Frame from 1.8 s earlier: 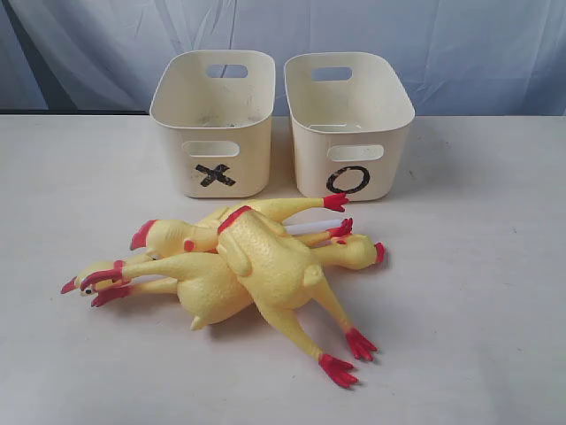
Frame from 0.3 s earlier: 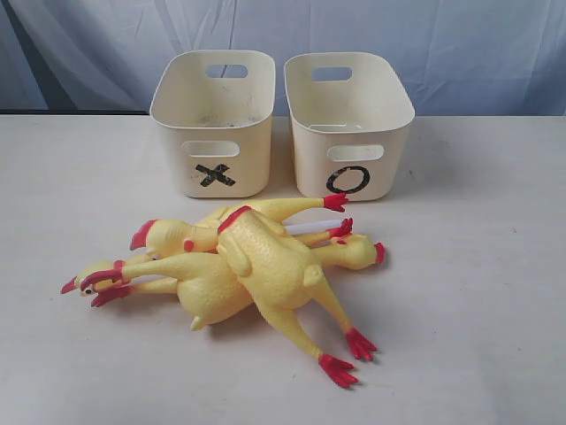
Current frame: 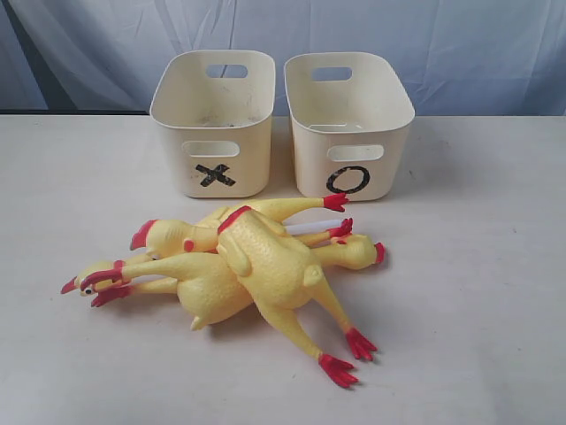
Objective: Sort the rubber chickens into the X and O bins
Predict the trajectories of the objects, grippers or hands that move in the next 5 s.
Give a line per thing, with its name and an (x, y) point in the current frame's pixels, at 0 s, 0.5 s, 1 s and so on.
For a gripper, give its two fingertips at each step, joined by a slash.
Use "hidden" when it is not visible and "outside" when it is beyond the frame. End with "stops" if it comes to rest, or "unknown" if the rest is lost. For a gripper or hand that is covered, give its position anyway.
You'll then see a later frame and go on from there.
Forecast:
robot's left gripper: outside outside outside outside outside outside outside outside outside outside (133, 185)/(133, 185)

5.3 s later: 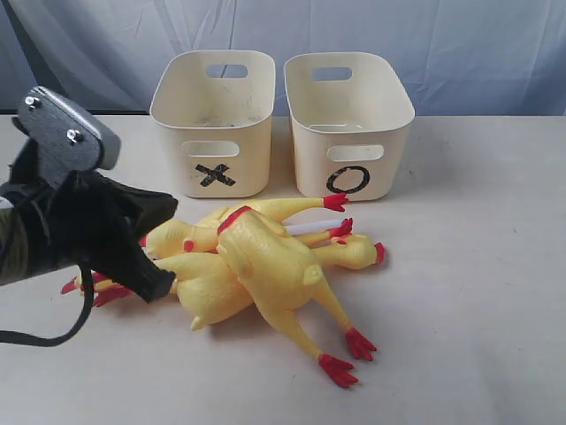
robot's left gripper: (174, 207)/(174, 207) (226, 212)/(228, 217) (268, 181)/(269, 240) (295, 210)/(291, 290) (302, 202)/(306, 282) (299, 202)/(308, 280) (293, 191)/(306, 264) (289, 186)/(301, 257) (279, 116)/(320, 169) (226, 113)/(281, 136) (224, 134)/(252, 187)

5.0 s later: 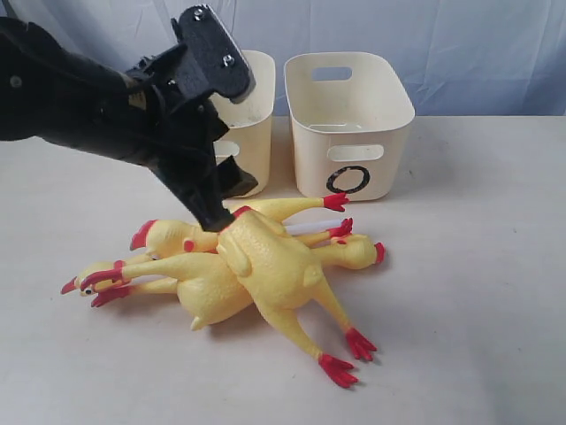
headless rubber chicken body: (279, 274) (279, 274) (279, 274) (279, 274) (281, 274) (282, 274) (280, 265) (266, 188) (244, 72) (228, 25) (219, 52)
robot's left gripper: (224, 134)/(252, 187) (251, 180)/(237, 241) (271, 217)/(242, 278) (291, 230)/(262, 291) (293, 241)/(266, 297) (291, 248)/(269, 294) (286, 245)/(264, 290) (277, 162)/(266, 204) (221, 6)/(243, 38) (200, 16)/(229, 28) (186, 56)/(212, 64)

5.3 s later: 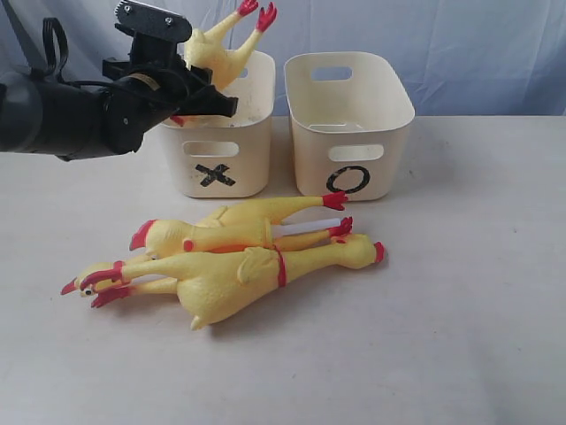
headless rubber chicken body: (214, 68) (216, 82) (217, 127) (217, 138) stops
robot's left gripper: (188, 69)/(214, 78) (190, 87)/(215, 95) (179, 79)/(221, 92) (174, 45)/(219, 59) (169, 44)/(182, 55) (152, 175)/(152, 175) (198, 234)/(198, 234) (210, 208)/(214, 250) (214, 207)/(218, 248) (215, 208)/(218, 250) (216, 222)/(219, 262)

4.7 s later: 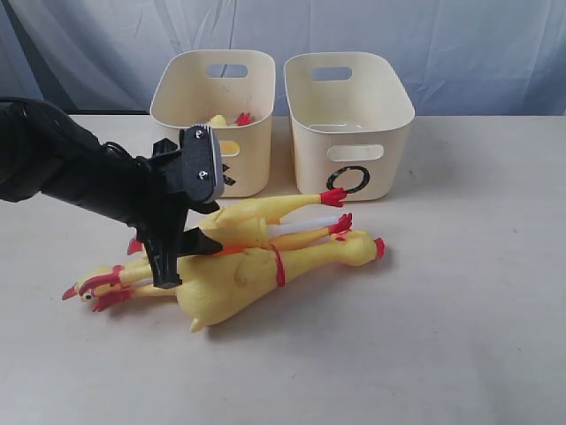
rubber chicken head with white tube: (214, 236) (213, 237) (215, 232) (216, 224) (217, 192) (200, 106) (200, 42) (200, 54) (206, 73) (212, 96) (209, 107)
robot's left gripper: (216, 210)/(218, 251) (216, 222)/(219, 260) (218, 230)/(220, 258) (219, 222)/(220, 236) (217, 187)/(219, 203) (205, 93)/(215, 103) (213, 2)/(227, 9) (223, 19)/(235, 25) (198, 47)/(209, 52) (186, 52)/(222, 69) (152, 38)/(193, 53)

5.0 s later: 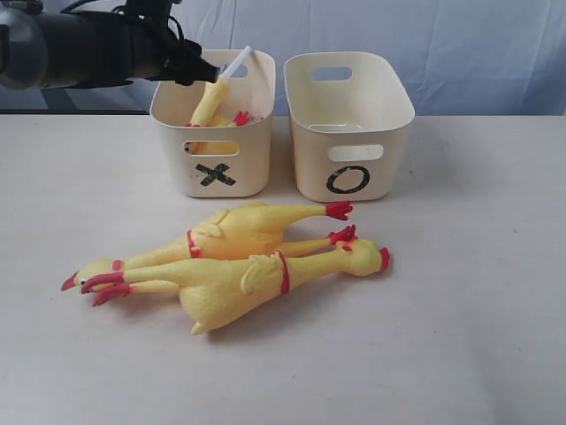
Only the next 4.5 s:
robot's left gripper: (152, 38)/(193, 53) (155, 24)/(157, 25) (101, 31)/(101, 31) (52, 76)/(52, 76) outside outside outside stops
robot's right gripper: outside outside outside outside outside outside outside (541, 93)/(541, 93) (385, 188)/(385, 188) (346, 257)/(358, 219)

